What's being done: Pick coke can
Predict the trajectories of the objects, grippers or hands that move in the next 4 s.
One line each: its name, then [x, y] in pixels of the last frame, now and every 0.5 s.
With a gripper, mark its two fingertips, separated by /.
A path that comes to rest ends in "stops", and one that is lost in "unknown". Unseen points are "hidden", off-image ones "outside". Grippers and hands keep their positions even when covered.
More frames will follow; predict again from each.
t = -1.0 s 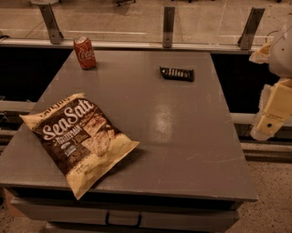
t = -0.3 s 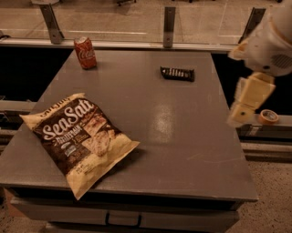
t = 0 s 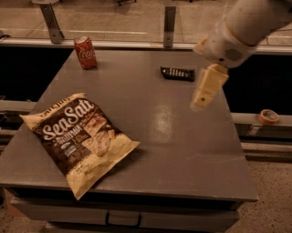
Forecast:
robot gripper: [196, 110]/[193, 106] [169, 98]/[166, 94] [157, 92]/[154, 88] [126, 79]/[124, 75] [94, 67]/[93, 62] [78, 63]/[79, 57] [73, 60]/[75, 54] [74, 57]/[77, 51] [75, 54]/[78, 48]

